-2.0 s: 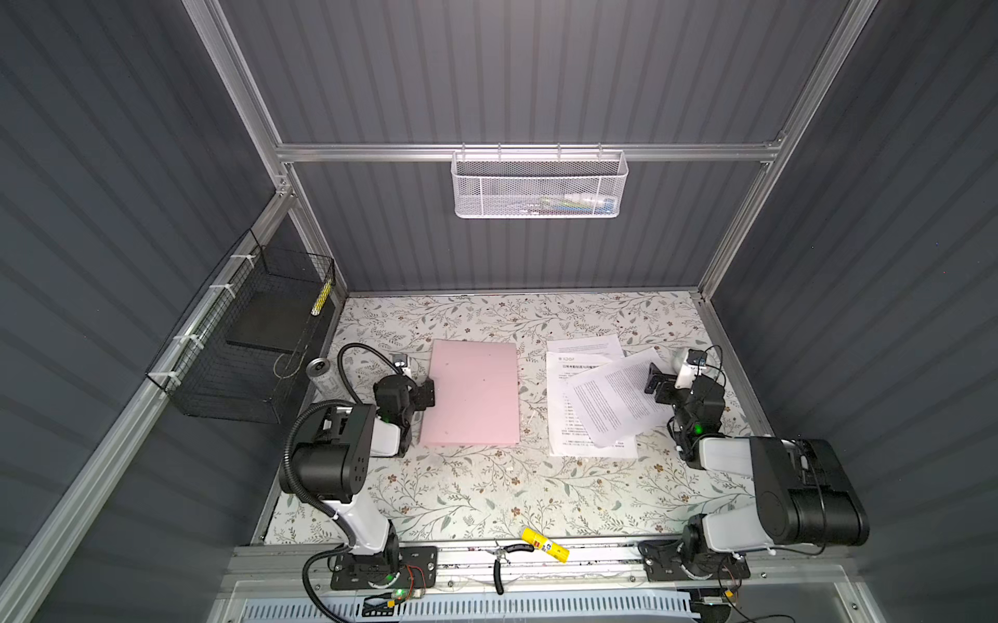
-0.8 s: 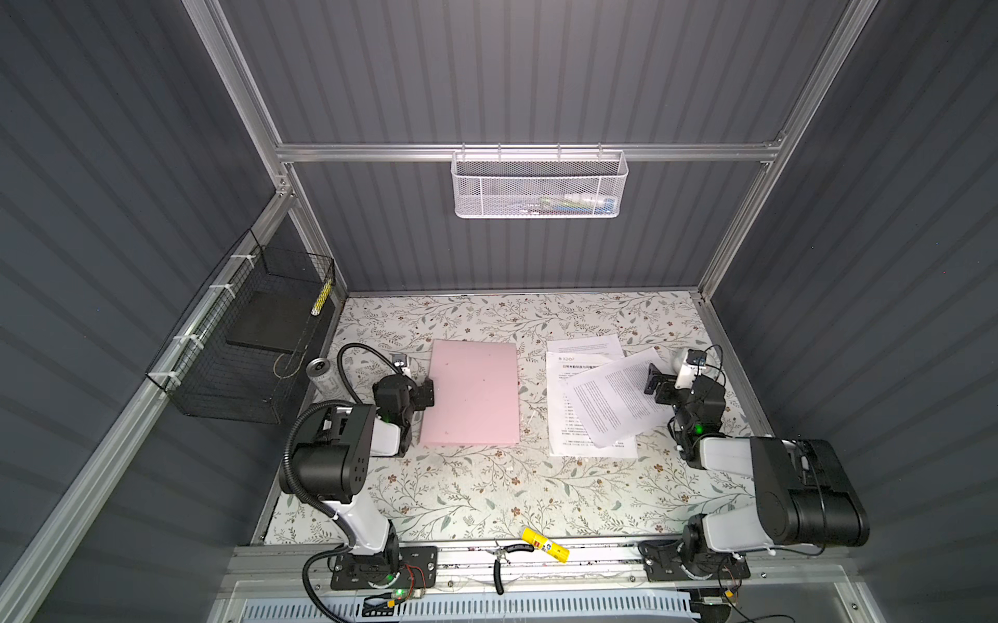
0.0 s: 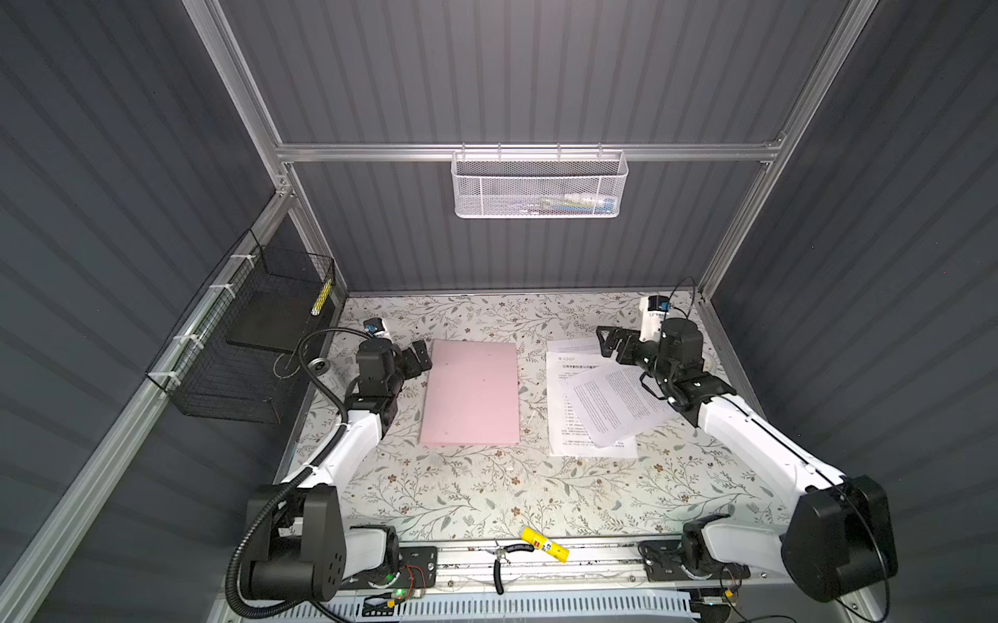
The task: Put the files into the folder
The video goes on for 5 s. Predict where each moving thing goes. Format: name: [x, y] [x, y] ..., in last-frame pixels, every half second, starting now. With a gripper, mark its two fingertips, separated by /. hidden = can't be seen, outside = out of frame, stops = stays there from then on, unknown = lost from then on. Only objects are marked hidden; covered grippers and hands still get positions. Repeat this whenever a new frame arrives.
robot's left gripper: [387, 354]/[423, 343] [410, 375]/[442, 363] [414, 379]/[447, 368] [413, 369]/[448, 360] [400, 379]/[435, 367] [409, 388]/[443, 378] [421, 395]/[453, 385] [428, 392]/[458, 383] [445, 393]/[474, 386] [464, 382]/[500, 385] [488, 411]/[525, 429]
robot's right gripper: [598, 329]/[631, 333] [539, 366]/[563, 374] [517, 375]/[542, 380] [527, 358]/[560, 351] [512, 372]/[538, 373] [508, 383]/[526, 389] [502, 386]/[519, 394] [500, 386]/[516, 394] [502, 376]/[517, 383] [505, 366]/[520, 373] [503, 362]/[516, 371]

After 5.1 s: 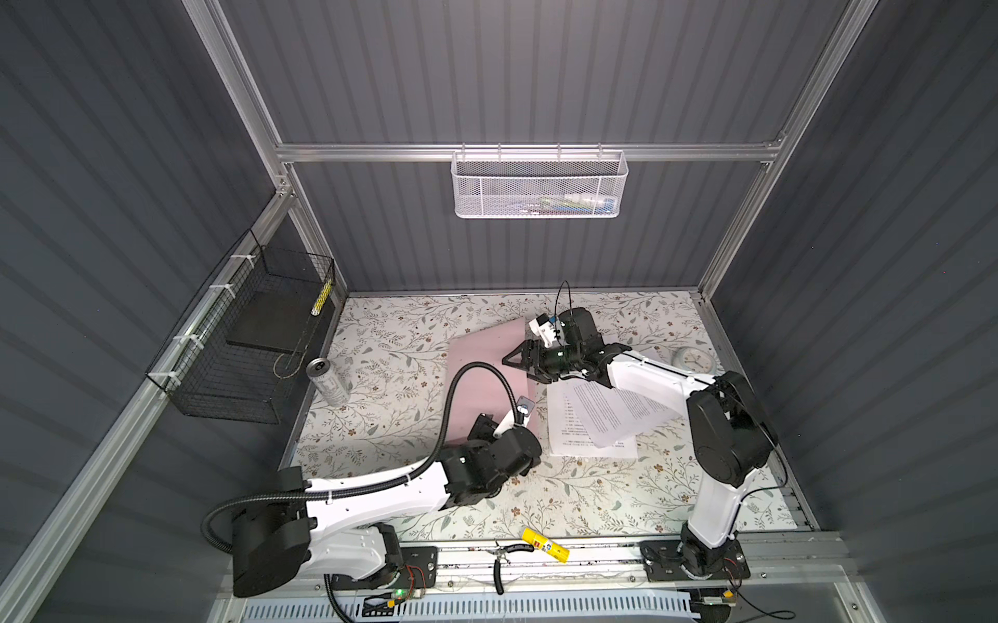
pink folder: [490, 385] [489, 385] [487, 382] [508, 386] [511, 389] [502, 386] [501, 387] [503, 387] [500, 386] [494, 385] [482, 386]
robot's left gripper: [492, 417]/[528, 437] [496, 418]/[518, 430] [507, 416]/[507, 416] [490, 400]/[491, 400] [466, 406]/[466, 406] [462, 403]/[463, 402] [457, 405]/[458, 404] [440, 378]/[468, 375] [466, 361]/[493, 361] [442, 369]/[463, 363] [422, 394]/[442, 384]
robot's right gripper: [503, 362]/[516, 371] [503, 360]/[516, 370] [504, 358]/[517, 368] [512, 345]/[524, 356] [508, 336]/[518, 348] [521, 315]/[520, 333] [480, 348]/[488, 361] [457, 353]/[468, 361] [453, 357]/[466, 364] [462, 370]/[474, 377] [494, 378]/[507, 386]

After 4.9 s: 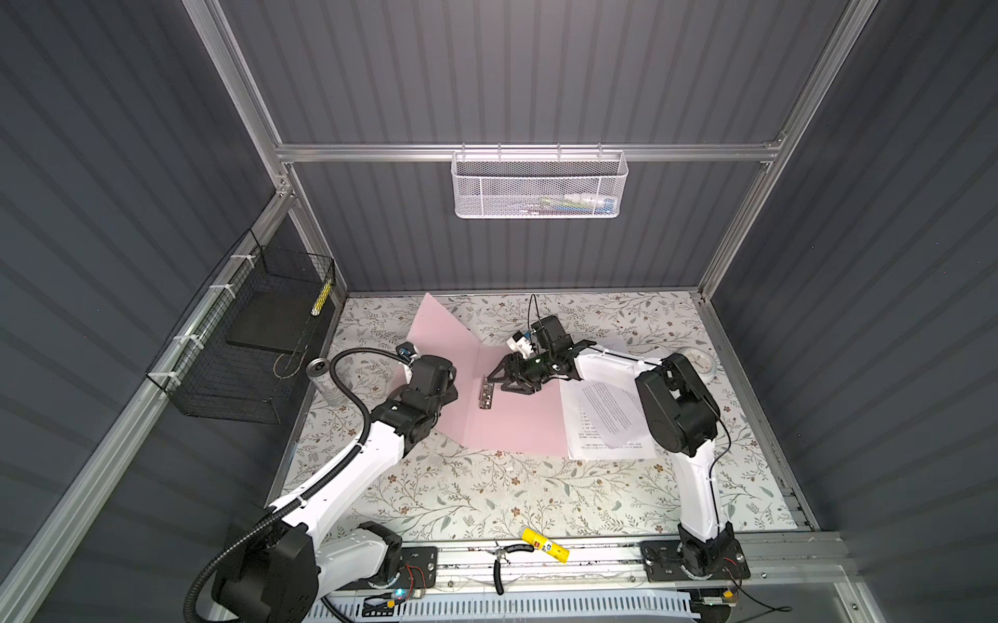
robot's left gripper: [424, 386]/[445, 376] [421, 409]/[439, 398] [427, 425]/[442, 413] [434, 425]/[449, 413] [442, 420]/[457, 408] [446, 415]/[463, 404] [458, 382]/[475, 372] [469, 377]/[487, 370] stops
robot's right gripper: [488, 380]/[501, 388] [493, 371]/[507, 378] [482, 373]/[496, 380] [476, 369]/[489, 376] [469, 371]/[483, 377] [470, 368]/[485, 374] [571, 341]/[586, 351] [673, 408]/[683, 425] [671, 423]/[677, 438] [669, 408]/[672, 422] [666, 412]/[666, 415]

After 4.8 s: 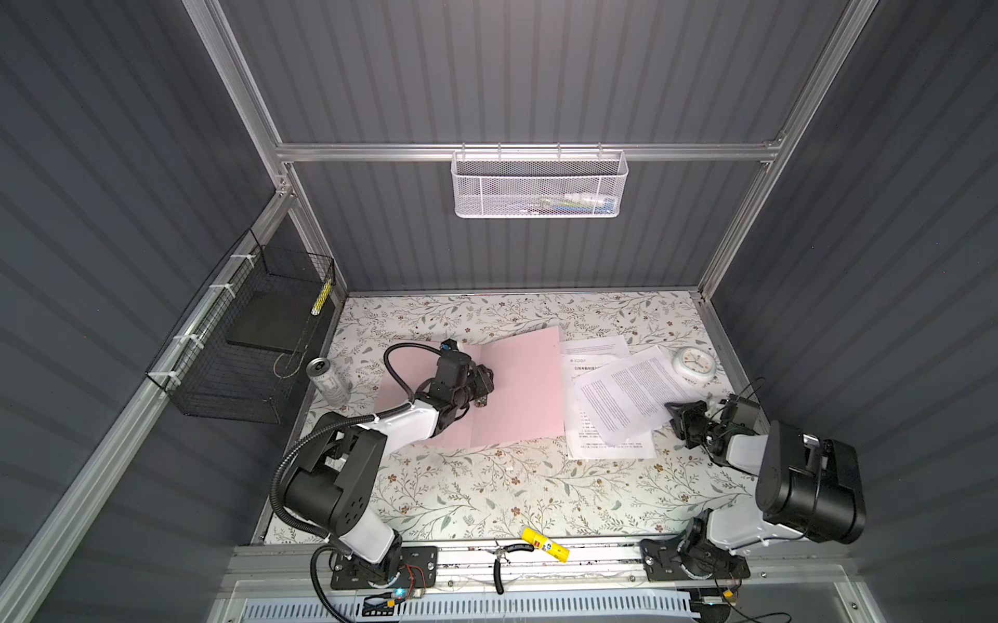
white sheet with dense text: [635, 394] [654, 368] [656, 339] [587, 295] [498, 301] [479, 347] [477, 364] [465, 370] [454, 373] [447, 374] [439, 377]
robot's left gripper: [475, 380]/[492, 373] [473, 379]/[490, 372] [452, 363]/[472, 356] [421, 363]/[443, 355] [413, 371]/[437, 363] [419, 372]/[444, 366] [436, 373]/[459, 367] stops
robot's right gripper: [667, 407]/[668, 416] [664, 411]/[665, 412] [679, 320]/[680, 321] [569, 284]/[570, 284] [511, 290]/[512, 290] [497, 339]/[498, 339] [494, 342]/[495, 342] [485, 354]/[486, 354] [472, 351]/[472, 351] [462, 352]/[463, 352] [454, 360]/[455, 360]

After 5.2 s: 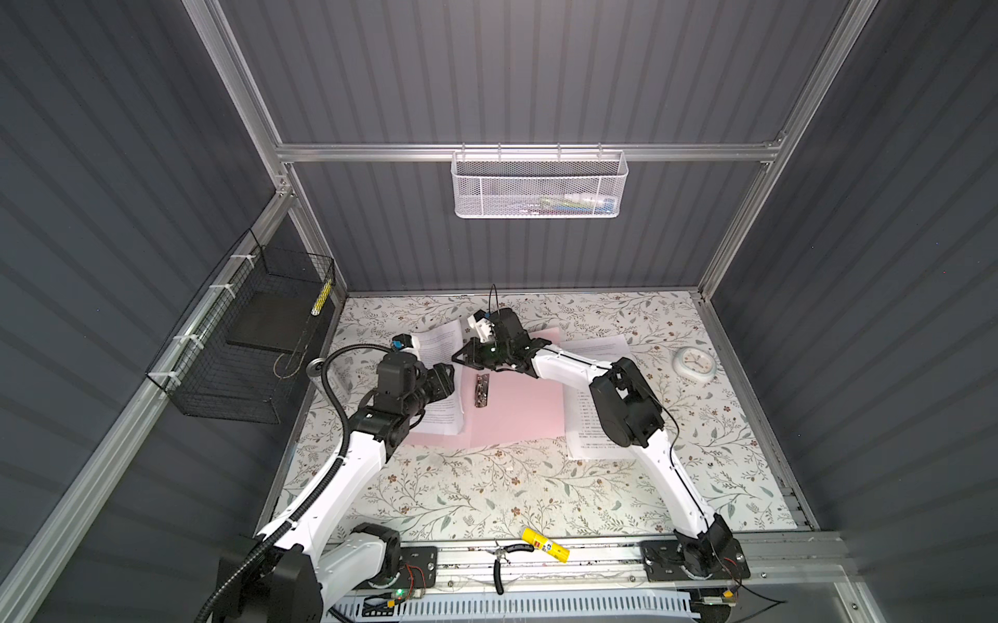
robot's right gripper: [451, 359]/[452, 359] [445, 367]/[446, 367] [439, 369]/[439, 369] [438, 369]/[439, 369] [451, 365]/[451, 365] [454, 369]/[455, 369] [452, 374]/[453, 374] [457, 369]/[457, 370] [457, 361]/[467, 368] [534, 359]/[550, 366] [556, 403]/[575, 411]

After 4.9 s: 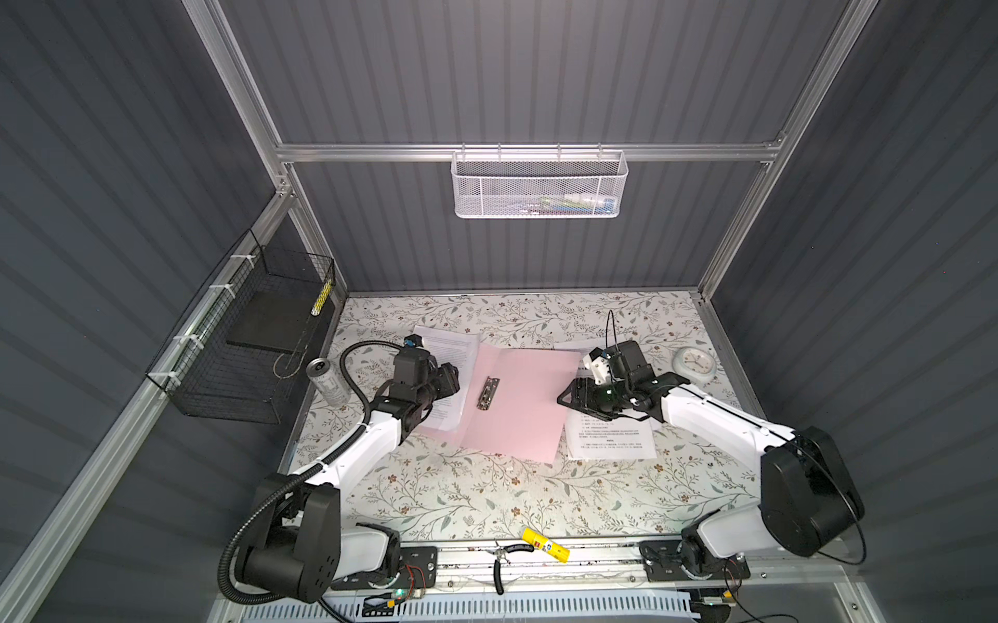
pink folder: [485, 397] [486, 397] [501, 391] stops
robot's left gripper: [435, 377]/[456, 370] [435, 374]/[456, 368] [430, 375]/[452, 369] [423, 384]/[448, 377] [393, 400]/[416, 387] stops
robot's right gripper: [558, 400]/[578, 408] [559, 413]/[560, 414] [581, 390]/[581, 391] [601, 357]/[618, 362] [507, 334]/[522, 335] [476, 365]/[489, 368] [481, 383]/[493, 386] stops

